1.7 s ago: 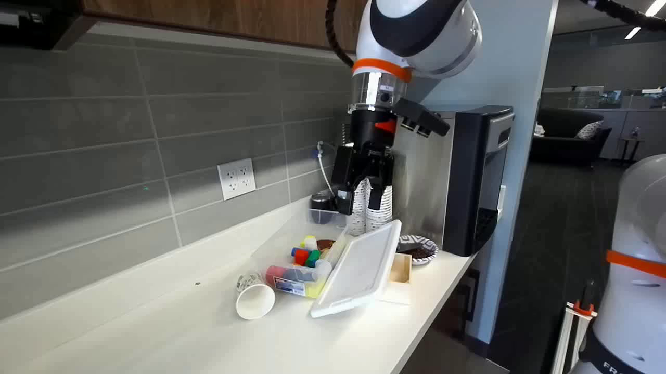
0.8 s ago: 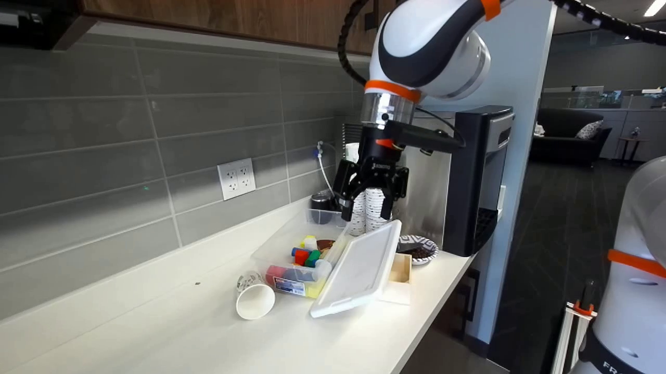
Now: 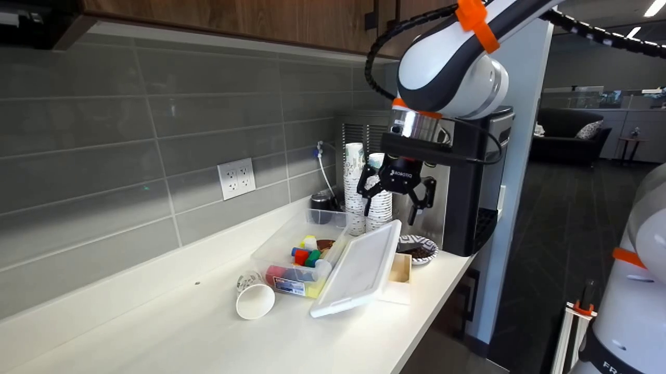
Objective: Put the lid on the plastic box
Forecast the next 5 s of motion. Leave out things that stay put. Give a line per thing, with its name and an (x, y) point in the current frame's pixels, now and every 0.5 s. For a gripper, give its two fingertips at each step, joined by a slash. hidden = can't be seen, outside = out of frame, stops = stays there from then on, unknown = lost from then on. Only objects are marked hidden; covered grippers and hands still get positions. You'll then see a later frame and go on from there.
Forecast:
white plastic lid: (359, 269) (359, 269) (359, 269) (359, 270) (359, 272) (357, 272) (354, 271) (349, 269) (350, 266) (362, 258) (363, 235)
gripper: (409, 224)/(368, 217) (416, 222)/(380, 210) (407, 234)/(377, 218) (413, 257)/(385, 241) (408, 264)/(381, 247) (401, 263)/(376, 244) (388, 256)/(378, 247) (381, 246)/(379, 245) (385, 240)/(384, 239) (401, 229)/(399, 228) (419, 188)/(418, 187)

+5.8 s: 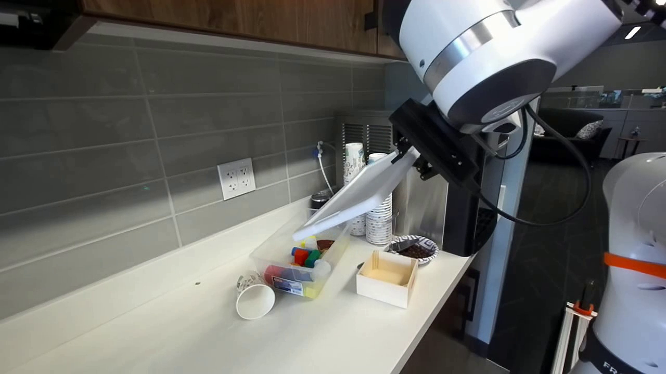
white plastic lid: (360, 192) (350, 197) (346, 207) (333, 203) (309, 204) (286, 206) (279, 218) (281, 229) (286, 231) (294, 231) (301, 231)
gripper: (397, 163)/(395, 162) (382, 172)/(380, 171) (375, 183)/(374, 182) (359, 173)/(358, 172) (330, 171)/(328, 170) (313, 183)/(312, 182) (311, 196)/(309, 195) (313, 206)/(312, 205) (316, 208)/(315, 207) (322, 211)/(321, 210) (334, 213)/(333, 212)

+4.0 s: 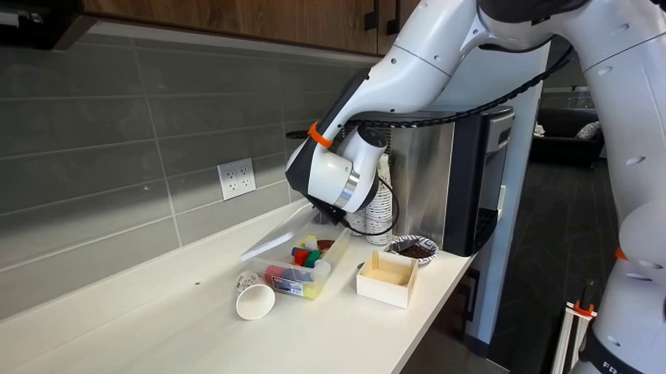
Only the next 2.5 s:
white plastic lid: (286, 231) (294, 231) (301, 231) (308, 233) (312, 239) (314, 239)
gripper: (316, 208)/(315, 207) (322, 211)/(321, 210) (334, 213)/(333, 212) (350, 226)/(339, 214) (360, 234)/(339, 212) (366, 230)/(345, 207)

